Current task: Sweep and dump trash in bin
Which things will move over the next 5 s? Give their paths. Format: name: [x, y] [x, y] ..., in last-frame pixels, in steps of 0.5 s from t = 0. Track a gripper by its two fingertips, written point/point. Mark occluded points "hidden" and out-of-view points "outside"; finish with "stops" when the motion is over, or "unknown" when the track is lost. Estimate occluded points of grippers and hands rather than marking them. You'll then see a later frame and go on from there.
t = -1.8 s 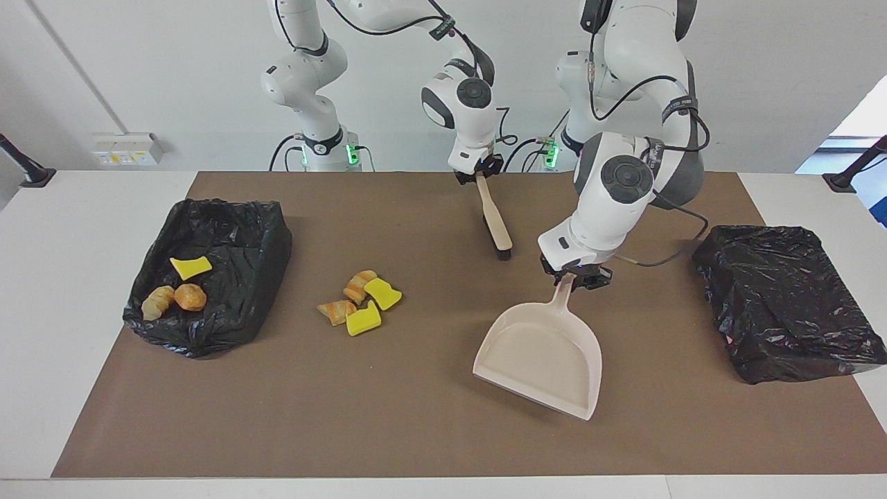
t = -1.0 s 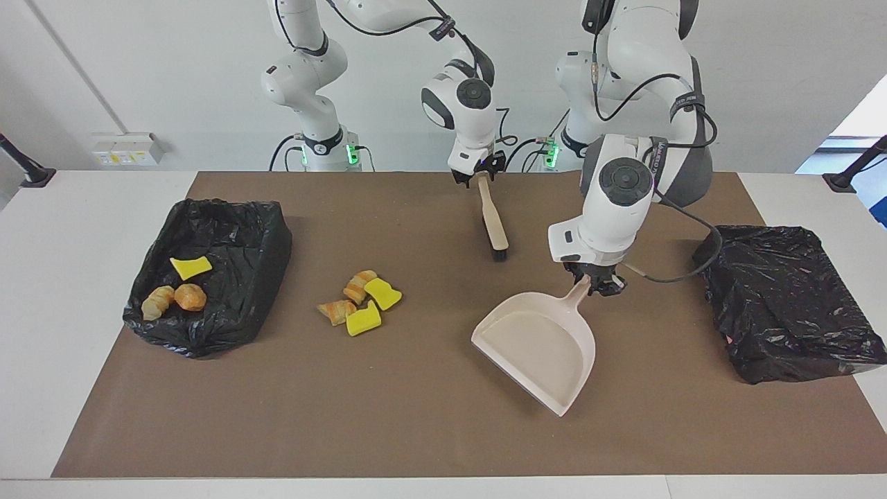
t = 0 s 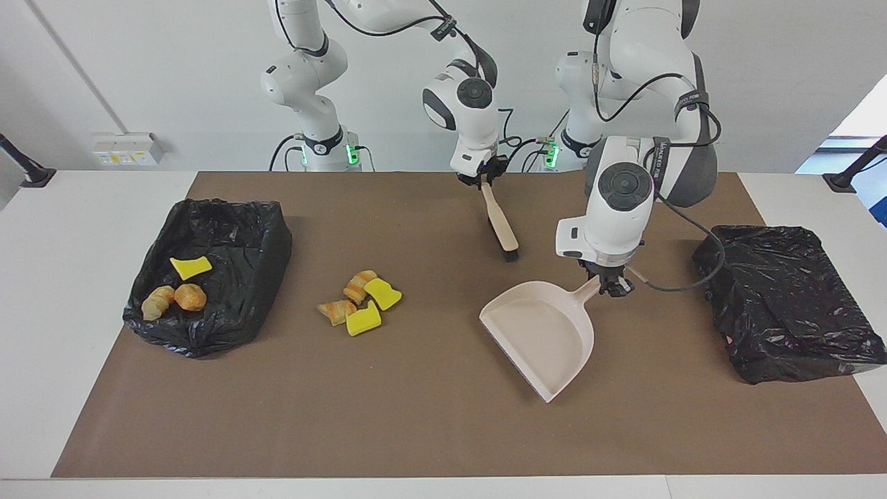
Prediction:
beige hand brush: [496, 215] [495, 211] [468, 206] [426, 213] [348, 259] [325, 290] [363, 285] [400, 271] [434, 256] [415, 239] [384, 218]
beige dustpan: [542, 333] [540, 329] [535, 324] [527, 319] [505, 299] [499, 290] [497, 287] [493, 284] [488, 282] [486, 279] [490, 262]
notched yellow sponge piece: [383, 292] [383, 292] [383, 292] [383, 292] [383, 292] [383, 292] [406, 277] [425, 257] [429, 242] stops
yellow sponge block: [363, 319] [363, 319] [363, 319] [363, 319] [363, 319] [361, 322] [393, 311] [427, 300] [462, 290] [482, 287] [489, 271]
croissant piece: [360, 286] [360, 286] [360, 286] [360, 286] [360, 286] [360, 286] [382, 273] [402, 263] [402, 256] stops
croissant piece: [337, 312] [337, 312] [337, 312] [337, 312] [339, 312] [344, 310] [381, 298] [417, 287] [455, 275] [476, 271] [483, 254]
robot's left gripper: [594, 280]/[603, 290] [594, 280]/[604, 290] [594, 280]/[603, 290] [566, 270]/[572, 281] [555, 261]/[559, 272] [555, 258]/[561, 268] [550, 253]/[556, 263] [546, 249]/[551, 258] [540, 252]/[545, 261] [537, 254]/[541, 264] [555, 242]/[559, 253]
robot's right gripper: [480, 187]/[489, 185] [482, 186]/[491, 183] [449, 172]/[459, 169] [367, 197]/[379, 196] [313, 239]/[325, 239] [314, 255]/[325, 255] [358, 244]/[369, 243] [400, 228]/[410, 227] [440, 213]/[450, 213] [436, 198]/[446, 198] [394, 172]/[405, 174]

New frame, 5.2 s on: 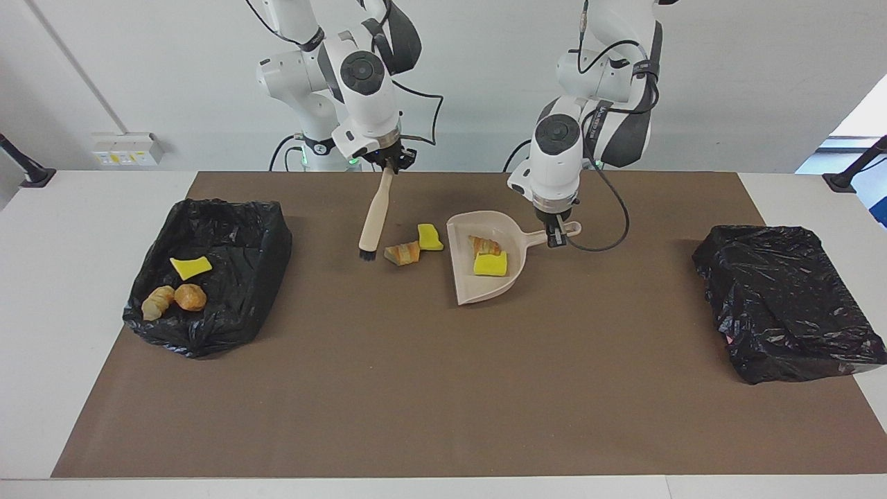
beige hand brush: [376, 211] [373, 208] [378, 216] [396, 216] [424, 208] [437, 206] [437, 200] [451, 183] [444, 198] stops
beige dustpan: [492, 254] [492, 237] [484, 241] [478, 243] [476, 244] [482, 258] [514, 278] [560, 288] [631, 267] [693, 256] [764, 248]
notched yellow sponge piece: [430, 237] [430, 237] [430, 237] [437, 233] [455, 227] [471, 237] [499, 254] [545, 260] [614, 239] [673, 229] [741, 223]
yellow sponge block: [491, 263] [491, 247] [482, 250] [476, 252] [477, 257] [489, 272] [522, 293] [572, 305] [645, 286] [707, 275] [780, 265]
croissant piece: [402, 254] [402, 254] [403, 254] [414, 250] [441, 245] [466, 256] [494, 276] [541, 285] [610, 264] [670, 253] [737, 247]
croissant piece: [485, 247] [485, 232] [476, 235] [472, 236] [479, 238] [494, 252] [525, 270] [572, 278] [644, 258] [703, 248] [773, 240]
robot's left gripper: [549, 232]/[552, 243] [544, 219]/[547, 229] [538, 221]/[541, 230] [529, 223]/[533, 232] [528, 226]/[531, 235] [531, 237]/[535, 247] [573, 261]/[578, 272] [628, 264]/[634, 275] [706, 246]/[713, 258] [767, 236]/[775, 248] [842, 221]/[852, 232]
robot's right gripper: [386, 169]/[396, 171] [373, 168]/[383, 169] [373, 180]/[383, 180] [393, 179]/[402, 178] [430, 165]/[439, 164] [444, 165]/[453, 164] [425, 160]/[435, 160] [444, 149]/[454, 148] [442, 163]/[451, 163] [440, 167]/[449, 167] [437, 173]/[446, 172]

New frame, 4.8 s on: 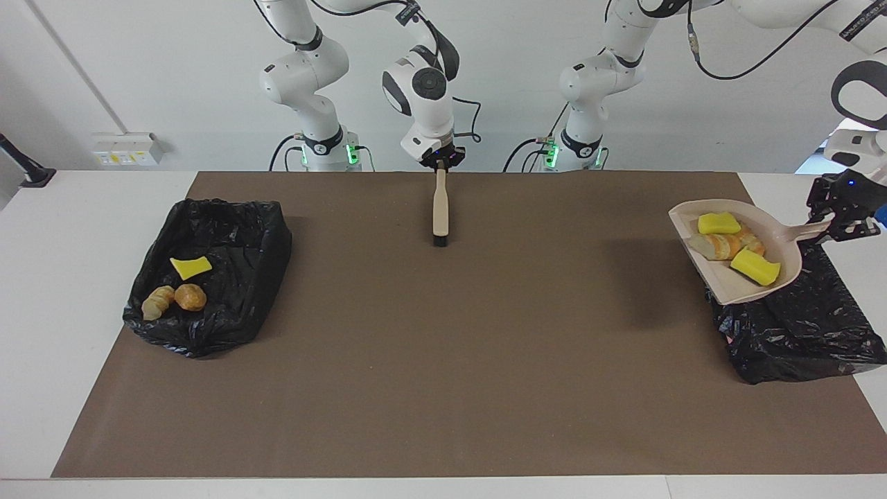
beige dustpan: [740, 248] [802, 247] [817, 252] [857, 236] [865, 237] [804, 252] [742, 271] [679, 301] [630, 315] [553, 322] [504, 329]
notched yellow sponge piece: [718, 223] [776, 223] [774, 233] [745, 244] stops
yellow sponge block: [755, 266] [817, 262] [819, 270] [792, 287] stops
croissant piece: [714, 247] [773, 247] [770, 259] [752, 297] stops
croissant piece: [748, 241] [812, 238] [813, 243] [743, 262] [747, 267] stops
robot's left gripper: [812, 228]/[821, 239] outside outside outside outside outside [809, 224]/[822, 235] [720, 244]/[734, 252] [634, 247]/[649, 252] [537, 259]/[550, 262] [483, 269]/[496, 270]
robot's right gripper: [437, 171]/[447, 171] [432, 174]/[449, 173] [430, 177]/[462, 175] [395, 212]/[430, 212] [353, 227]/[392, 227] [301, 228]/[344, 230] [233, 204]/[279, 208] [177, 158]/[227, 160] [165, 143]/[217, 145] stops

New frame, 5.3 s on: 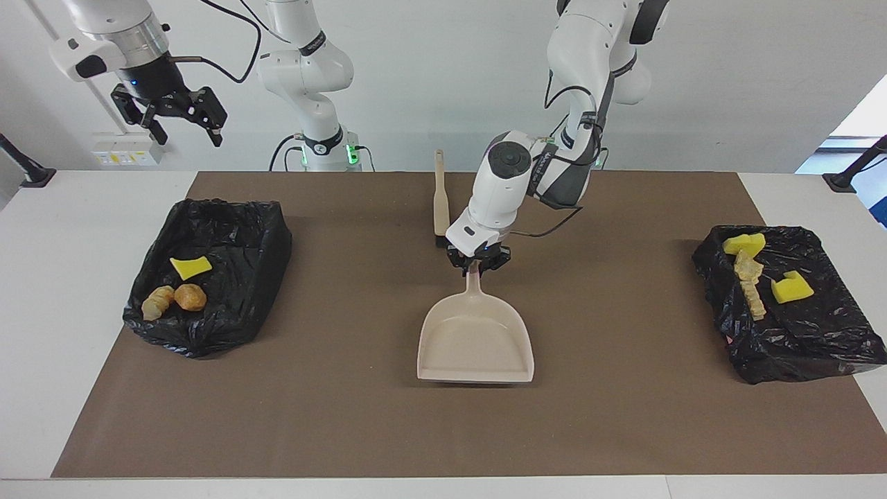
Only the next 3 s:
robot's left gripper: [465, 274]/[478, 275] [460, 279]/[480, 280] [488, 277]/[528, 276] [583, 276]/[625, 276] [651, 234]/[696, 240] [672, 190]/[720, 195] [678, 187]/[725, 191]

